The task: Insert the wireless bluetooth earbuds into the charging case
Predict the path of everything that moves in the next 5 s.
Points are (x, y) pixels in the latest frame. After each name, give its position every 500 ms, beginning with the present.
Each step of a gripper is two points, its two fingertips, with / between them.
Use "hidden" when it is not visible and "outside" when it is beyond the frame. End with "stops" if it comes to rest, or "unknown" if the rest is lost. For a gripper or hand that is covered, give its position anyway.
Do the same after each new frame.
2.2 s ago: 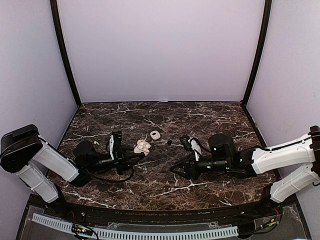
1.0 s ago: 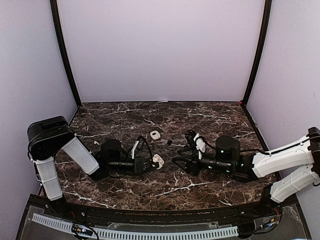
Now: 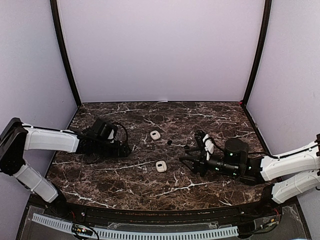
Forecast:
white charging case: (161, 166) (161, 166) (161, 166) (161, 166) (162, 167) (167, 167) (170, 167) (170, 167) (171, 167) (175, 172) (177, 173)
white earbud: hidden hidden (96, 143) hidden hidden hidden (161, 170) stops
robot's left gripper: (114, 153)/(131, 152) (86, 141)/(101, 139) (90, 140)/(98, 140) (95, 142)/(99, 141) (117, 153)/(121, 153) (154, 166)/(159, 166) (138, 156)/(147, 157) (137, 167)/(143, 169) (141, 173)/(145, 175) (139, 170)/(143, 172) (138, 171)/(142, 173)
robot's right gripper: (180, 158)/(186, 151) (182, 158)/(188, 150) (182, 158)/(188, 150) (181, 158)/(187, 151) (181, 158)/(187, 151) (181, 160)/(187, 153) (179, 167)/(186, 160) (171, 151)/(178, 145) (164, 158)/(167, 156) (168, 165)/(170, 164) (180, 169)/(184, 165)

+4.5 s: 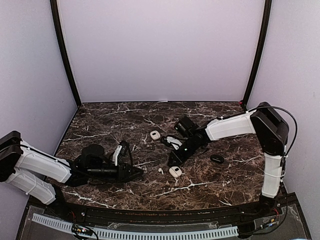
white charging case: (175, 172) (177, 173) (178, 175) (177, 176) (176, 173) (170, 167) (152, 155) (151, 158) (151, 158) (150, 159) (141, 154)
robot's left gripper: (138, 170)/(143, 172) (138, 171)/(142, 173) (138, 171)/(142, 173) (137, 170)/(141, 173) (136, 169)/(140, 172) (135, 168)/(139, 171) (125, 163)/(130, 164) (141, 160)/(145, 160) (145, 160)/(149, 160) (149, 158)/(152, 158) (144, 158)/(146, 158)
robot's right gripper: (169, 166)/(171, 164) (180, 169)/(185, 165) (176, 182)/(181, 163) (179, 186)/(181, 169) (178, 181)/(179, 168) (173, 176)/(175, 165) (142, 156)/(148, 146) (149, 164)/(156, 153) (147, 163)/(155, 152) (146, 166)/(154, 155) (148, 169)/(161, 150)

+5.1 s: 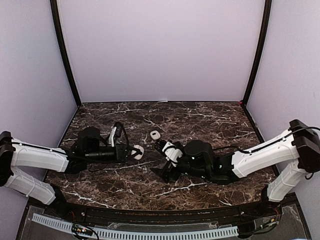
white charging case: (138, 152) (135, 162) (147, 172) (153, 170) (159, 142) (155, 152) (151, 163) (150, 166) (151, 168) stops
robot's left gripper: (137, 152)/(140, 152) (132, 162)/(135, 163) (145, 170)/(148, 173) (152, 168)/(154, 171) (158, 141)/(160, 144) (150, 155)/(152, 158) (151, 163)/(151, 167) (151, 166)/(151, 170) (151, 163)/(150, 166) (141, 155)/(143, 164) (144, 161)/(145, 169)
robot's right gripper: (151, 169)/(164, 148) (150, 141)/(163, 128) (177, 166)/(187, 152) (180, 168)/(191, 155) (167, 135)/(175, 127) (170, 156)/(172, 149) (159, 170)/(158, 163) (155, 171)/(154, 168) (156, 174)/(155, 170) (159, 173)/(158, 170) (158, 171)/(157, 167)

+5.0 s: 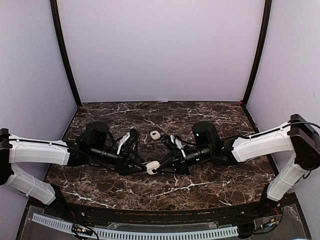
white charging case: (153, 167) (155, 170) (156, 172) (159, 171) (156, 166) (154, 166) (153, 172) (147, 169) (137, 163) (132, 162) (131, 164)
robot's left gripper: (144, 161)/(145, 169) (148, 167)/(148, 169) (150, 169)/(149, 170) (144, 163)/(145, 166) (151, 165)/(154, 175) (152, 168)/(152, 172) (150, 174)/(150, 179) (147, 174)/(148, 178) (135, 166)/(136, 169) (131, 166)/(132, 168) (129, 168)/(130, 170)
robot's right gripper: (158, 171)/(157, 167) (159, 171)/(158, 168) (162, 177)/(161, 173) (164, 178)/(164, 174) (161, 172)/(161, 169) (156, 171)/(157, 165) (151, 159)/(153, 155) (155, 159)/(159, 154) (158, 152)/(165, 149) (158, 164)/(164, 162) (156, 170)/(162, 167)

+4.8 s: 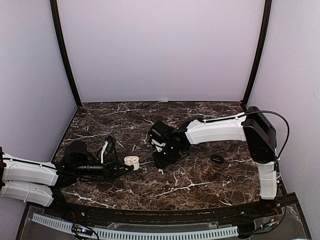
white charging case: (131, 163) (131, 165) (132, 166) (133, 166) (134, 166) (135, 165) (136, 165) (137, 165) (138, 164) stops
robot's left gripper: (130, 167)/(131, 169) (129, 169)/(130, 171) (130, 170)/(131, 172) (131, 171)/(132, 173) (133, 171)/(134, 174) (136, 166)/(136, 169) (139, 162)/(139, 166) (144, 164)/(144, 168) (145, 161)/(146, 166) (146, 161)/(147, 166) (148, 164)/(148, 169)
robot's right gripper: (157, 167)/(163, 164) (158, 171)/(163, 168) (159, 171)/(164, 168) (159, 169)/(162, 167) (159, 156)/(161, 154) (158, 146)/(160, 144) (155, 143)/(157, 141) (154, 148)/(155, 145) (157, 152)/(158, 149) (157, 156)/(158, 153) (156, 163)/(156, 159)

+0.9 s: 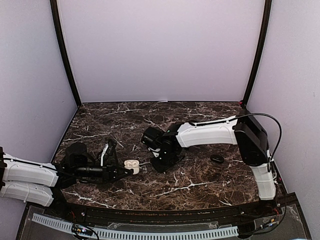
white charging case: (131, 166) (132, 166) (133, 166) (134, 165) (135, 165) (136, 165) (137, 164) (138, 164) (139, 163) stops
robot's left gripper: (130, 170)/(131, 172) (131, 171)/(132, 173) (133, 171)/(134, 174) (136, 167)/(136, 169) (138, 163)/(139, 166) (144, 164)/(144, 169) (145, 161)/(146, 166) (146, 161)/(147, 166) (148, 163)/(148, 169) stops
robot's right gripper: (159, 171)/(164, 168) (159, 169)/(162, 167) (158, 157)/(161, 155) (158, 146)/(160, 145) (156, 144)/(158, 142) (154, 148)/(155, 145) (157, 152)/(158, 149) (157, 156)/(158, 152) (156, 162)/(156, 158) (154, 163)/(154, 159) (152, 162)/(153, 158)

